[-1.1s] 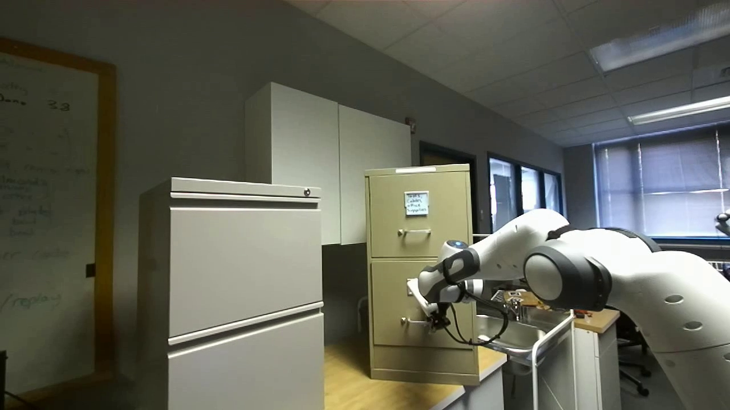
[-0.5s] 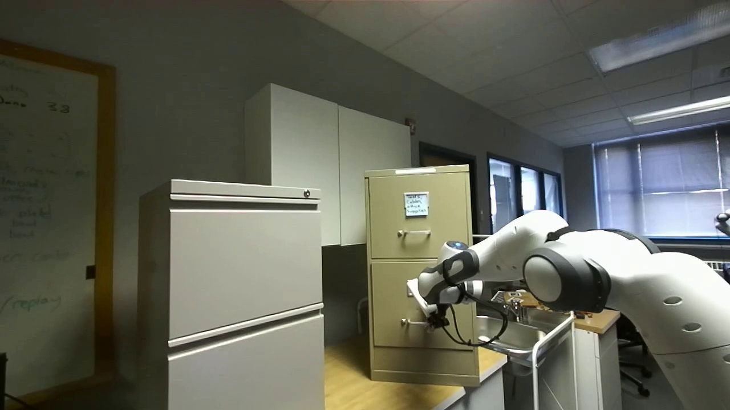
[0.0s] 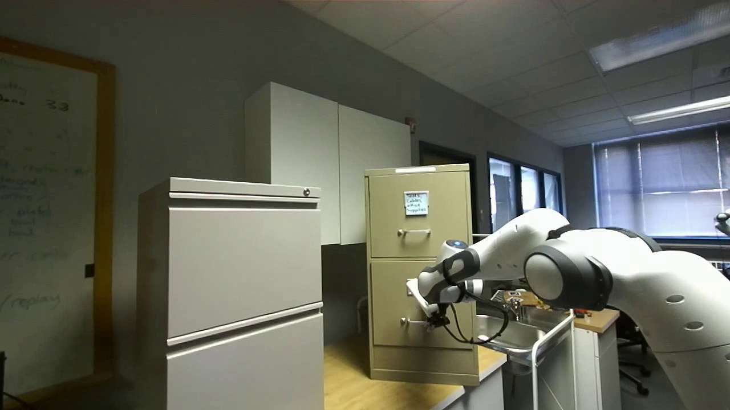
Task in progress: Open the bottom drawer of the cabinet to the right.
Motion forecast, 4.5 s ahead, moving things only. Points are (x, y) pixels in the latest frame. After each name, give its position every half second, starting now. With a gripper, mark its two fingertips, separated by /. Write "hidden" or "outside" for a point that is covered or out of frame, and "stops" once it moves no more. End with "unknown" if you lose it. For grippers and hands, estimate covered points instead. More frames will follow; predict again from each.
beige filing cabinet drawer: (421, 303) (421, 303) (421, 305) (421, 312) (421, 324) (421, 329) (421, 332) stops
gripper: (432, 327)/(430, 324) (432, 327)/(430, 324) (433, 329)/(430, 326) (434, 339)/(430, 335) (436, 355)/(432, 351) (440, 370)/(434, 366) (440, 370)/(434, 367) (454, 374)/(434, 366) (469, 377)/(435, 365) (470, 376)/(435, 365)

